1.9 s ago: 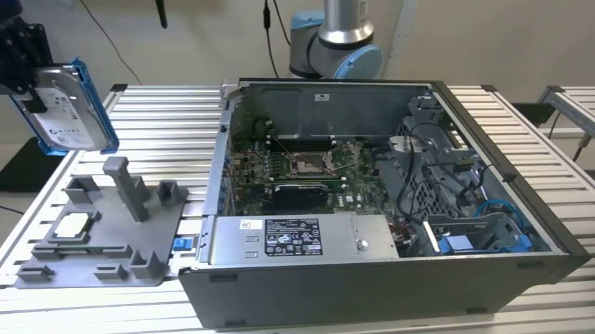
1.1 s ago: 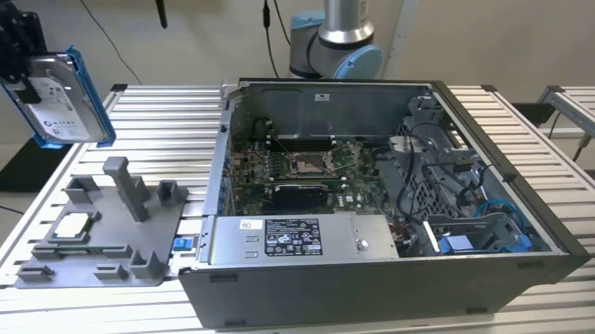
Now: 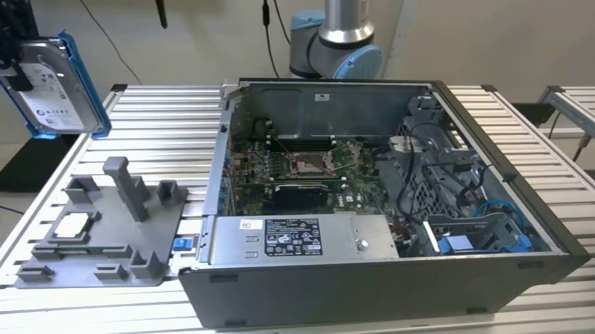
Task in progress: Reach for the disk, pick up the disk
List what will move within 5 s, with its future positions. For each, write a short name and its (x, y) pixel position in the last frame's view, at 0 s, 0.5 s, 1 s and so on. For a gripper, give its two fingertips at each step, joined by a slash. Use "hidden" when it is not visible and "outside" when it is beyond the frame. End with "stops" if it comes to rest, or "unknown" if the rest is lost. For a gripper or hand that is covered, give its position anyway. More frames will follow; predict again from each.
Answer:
hard disk in blue caddy: (50, 87) (49, 86) (48, 84) (46, 80) (39, 70) (31, 57) (24, 45) (23, 44) (25, 44) (30, 44) (41, 44)
gripper: (32, 87)/(32, 87) (31, 85)/(31, 85) (31, 85)/(31, 85) (28, 82)/(28, 82) (21, 70)/(21, 70) (10, 54)/(10, 54) (0, 38)/(0, 38) outside (0, 37)/(0, 37) (7, 37)/(7, 37) (20, 38)/(20, 38)

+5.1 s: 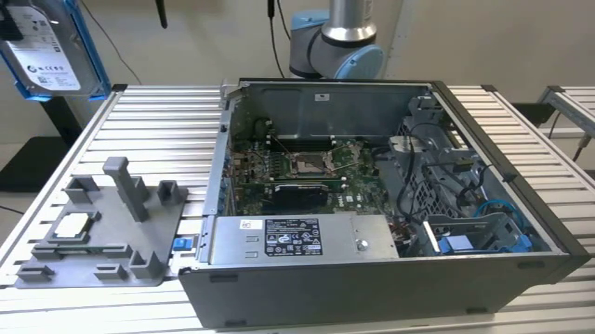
hard disk in blue caddy: (44, 44) (53, 44) (63, 44) (74, 44) (84, 44) (93, 44) (103, 44) (112, 44) (122, 44) (132, 44) (142, 44)
gripper: (22, 38)/(22, 38) (33, 38)/(33, 38) (44, 38)/(44, 38) (54, 38)/(54, 38) (65, 38)/(65, 38) (75, 38)/(75, 38) (85, 38)/(85, 38) (96, 38)/(96, 38) (106, 38)/(106, 38) (117, 38)/(117, 38) (128, 38)/(128, 38)

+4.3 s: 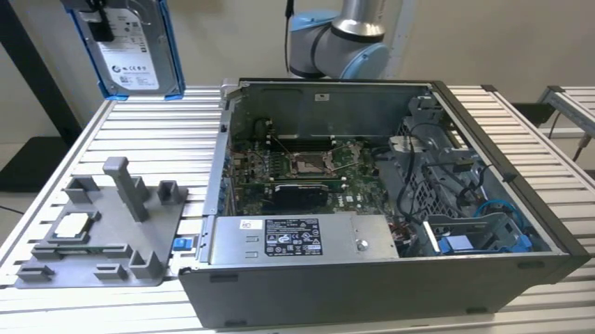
hard disk in blue caddy: (127, 44) (138, 44) (148, 44) (159, 44) (170, 44) (182, 44) (193, 44) (203, 44) (213, 44) (223, 44) (233, 44)
gripper: (113, 38)/(113, 38) (124, 38)/(124, 38) (135, 38)/(135, 38) (147, 38)/(147, 38) (157, 38)/(157, 38) (168, 38)/(168, 38) (179, 38)/(179, 38) (190, 38)/(190, 38) (200, 39)/(200, 39) (210, 39)/(210, 39) (220, 39)/(220, 39)

